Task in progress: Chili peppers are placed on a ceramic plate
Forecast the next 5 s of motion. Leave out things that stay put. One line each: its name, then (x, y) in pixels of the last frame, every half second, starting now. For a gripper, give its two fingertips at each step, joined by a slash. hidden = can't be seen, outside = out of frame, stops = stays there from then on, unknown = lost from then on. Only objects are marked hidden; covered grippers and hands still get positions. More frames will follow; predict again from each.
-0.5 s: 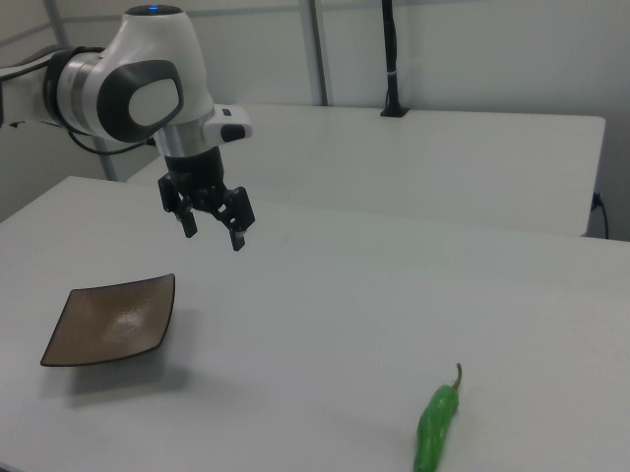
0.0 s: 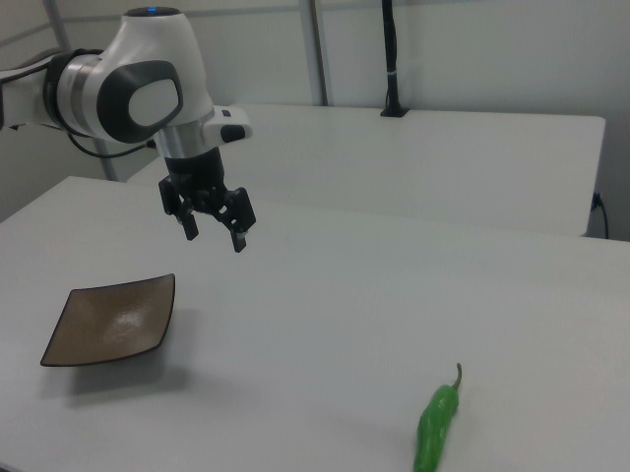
green chili pepper: (435, 426) (435, 426) (435, 426) (435, 426) (435, 426) (435, 426) (435, 426) (434, 426) (432, 428) (421, 423) (366, 381)
gripper: (240, 249)/(196, 239) (256, 248)/(211, 242) (325, 260)/(275, 256) (366, 289)/(314, 283) (404, 325)/(353, 316) (441, 372)/(387, 361) (465, 402)/(410, 392) (468, 423)/(414, 416) (454, 426)/(432, 424) (445, 427)/(423, 424) (393, 392)/(372, 387)

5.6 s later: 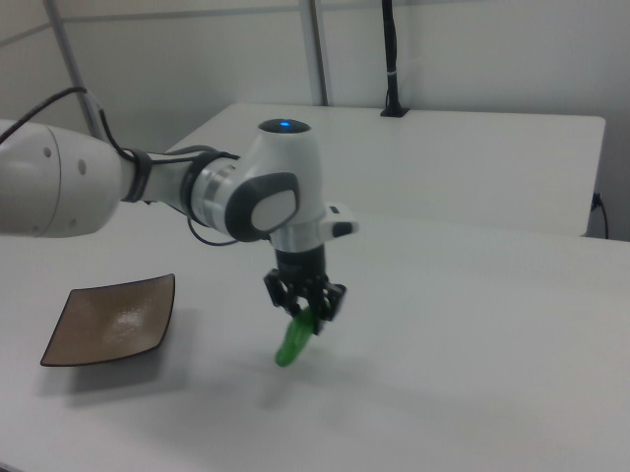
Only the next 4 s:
green chili pepper: (299, 330) (227, 312) (154, 294) (128, 301) (111, 313) (102, 319) stops
gripper: (320, 334)/(302, 329) (238, 296)/(222, 291) (172, 288)/(157, 284) (151, 299)/(125, 292) (158, 293)/(118, 282) (181, 274)/(142, 264) (225, 258)/(185, 247) (222, 259)/(181, 249) (220, 260)/(179, 249)

